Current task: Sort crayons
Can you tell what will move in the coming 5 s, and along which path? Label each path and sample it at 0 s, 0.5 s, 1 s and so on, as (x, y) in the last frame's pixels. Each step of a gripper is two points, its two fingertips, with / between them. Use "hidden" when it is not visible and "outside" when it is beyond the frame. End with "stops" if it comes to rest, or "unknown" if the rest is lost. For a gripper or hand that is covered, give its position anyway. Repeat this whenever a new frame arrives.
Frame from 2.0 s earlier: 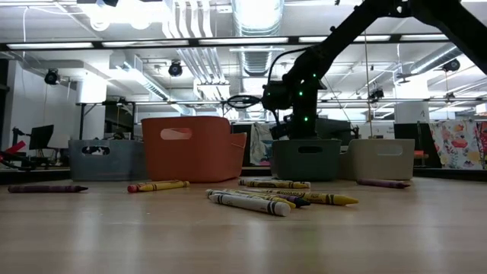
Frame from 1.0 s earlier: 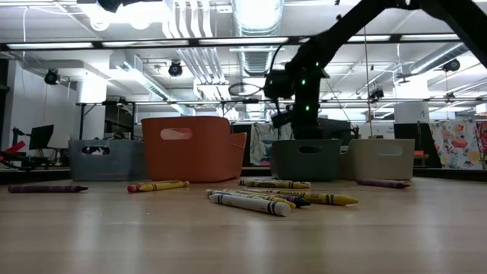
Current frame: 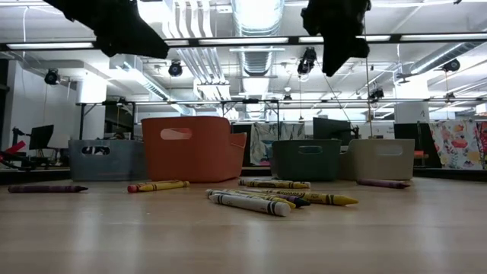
yellow crayon: hidden hidden hidden hidden hidden hidden hidden (349, 91) (282, 97) (299, 116) hidden
robot's left gripper: (165, 55)/(167, 50) (176, 39)/(176, 35) (180, 19)/(180, 17) (183, 12)/(184, 11) (184, 11)/(185, 10) (184, 11)/(185, 9) (184, 11)/(185, 10) (184, 10)/(185, 9) (184, 10)/(185, 9) (183, 12)/(184, 11) (180, 18)/(182, 20)
robot's right gripper: (327, 72)/(329, 75) (395, 96)/(398, 98) outside outside outside outside outside (338, 90)/(338, 90) (277, 94)/(277, 94) (294, 113)/(294, 113) (338, 123)/(338, 123)

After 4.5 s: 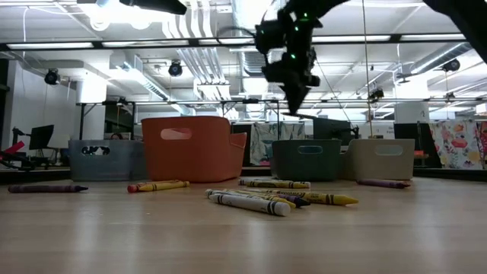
robot's left gripper: (183, 12)/(184, 11) (180, 18)/(182, 20) (185, 36)/(188, 38) (181, 35)/(185, 36) (181, 36)/(185, 38) (181, 36)/(185, 38) (180, 40)/(184, 42) (179, 46)/(183, 47) (174, 68)/(176, 66) (147, 74)/(144, 68) (99, 101)/(92, 93)
robot's right gripper: (294, 113)/(294, 113) (338, 123)/(338, 123) (346, 133)/(346, 133) (348, 151)/(348, 151) (364, 164)/(364, 164) (365, 166)/(365, 166) (361, 161)/(361, 161) (358, 161)/(365, 160) (344, 131)/(354, 131) (318, 94)/(326, 96) (307, 90)/(314, 92)

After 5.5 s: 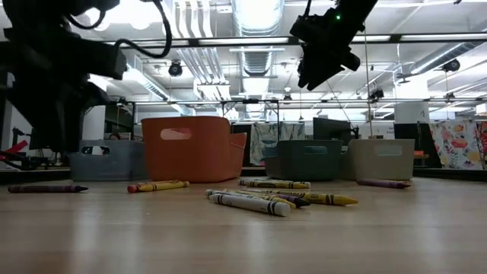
purple crayon: (47, 189) (47, 189) (45, 189) (60, 171) (105, 115) (166, 34) (209, 2) (231, 7) (240, 8) (244, 7) (247, 8)
robot's left gripper: (73, 151)/(62, 151) (60, 179)/(48, 184) (59, 189)/(48, 194) (58, 184)/(57, 184) (123, 110)/(123, 110) outside outside outside outside outside outside
robot's right gripper: (302, 87)/(308, 89) (299, 89)/(305, 91) (298, 90)/(305, 92) (298, 89)/(304, 91) (279, 77)/(284, 80) outside/(239, 4) outside outside outside outside outside

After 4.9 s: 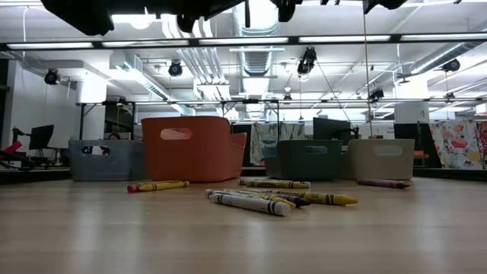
purple crayon: (247, 5) (251, 18) hidden hidden hidden hidden hidden hidden hidden hidden hidden
robot's left gripper: outside (240, 3)/outside (212, 25)/(217, 22) (207, 33)/(211, 31) (206, 38)/(210, 36) (200, 56)/(204, 55) (162, 94)/(164, 87) (70, 96)/(72, 82) (18, 125)/(15, 114) (113, 115)/(109, 113) (153, 133)/(153, 136)
robot's right gripper: outside outside/(241, 0) (269, 79)/(269, 79) (284, 137)/(284, 137) (278, 139)/(281, 139) (276, 130)/(280, 129) (267, 110)/(270, 110) (259, 103)/(262, 103) (263, 102)/(265, 103) (294, 111)/(295, 113) (298, 110)/(298, 112)

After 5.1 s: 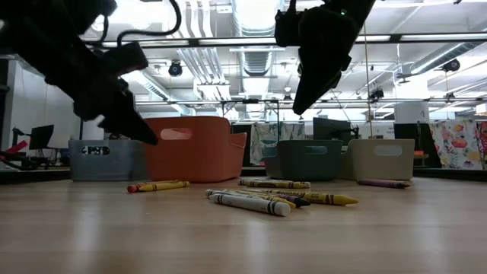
yellow crayon: (154, 184) (154, 184) (154, 184) (154, 184) (149, 184) (144, 184) (145, 167) (150, 123) (165, 50) (190, 9) (200, 7)
orange crayon: (158, 186) (158, 186) (158, 186) (158, 186) (175, 188) (202, 190) (223, 191) stops
red crayon: hidden hidden hidden hidden hidden (180, 187) (186, 187) (190, 188) stops
robot's left gripper: (156, 139)/(157, 141) (160, 144)/(163, 144) (160, 144)/(163, 143) (160, 166)/(164, 167) (158, 179)/(163, 182) (151, 181)/(155, 185) (146, 189)/(147, 191) (160, 152)/(160, 152) (179, 17)/(179, 16) outside outside
robot's right gripper: (297, 111)/(298, 113) (296, 118)/(297, 119) (291, 115)/(293, 117) (289, 114)/(290, 116) (289, 114)/(290, 115) (288, 114)/(289, 115) (287, 113)/(288, 115) (262, 103)/(263, 105) (222, 22)/(224, 26) outside outside

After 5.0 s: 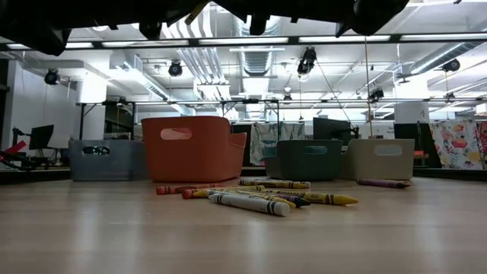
yellow crayon: (200, 7) (201, 13) (212, 23) (274, 72) (325, 116) (355, 145) hidden hidden hidden hidden hidden
red crayon: (190, 188) (190, 188) (190, 188) (190, 188) (190, 188) (190, 188) (190, 188) (190, 188) (190, 188) (188, 188) (179, 181)
robot's left gripper: outside (208, 5)/(209, 2) (206, 14)/(210, 10) (201, 30)/(206, 27) (200, 34)/(206, 31) (200, 35)/(206, 32) (208, 43)/(214, 40) (191, 101)/(191, 101) (184, 129)/(183, 128) (186, 182)/(188, 188) (183, 187)/(184, 190)
robot's right gripper: outside outside (213, 0)/(213, 0) (242, 55)/(242, 55) (334, 122)/(334, 122) (343, 138)/(347, 137) (328, 126)/(336, 125) (316, 100)/(323, 100) (307, 93)/(314, 94) (309, 96)/(315, 97) (312, 102)/(319, 102)

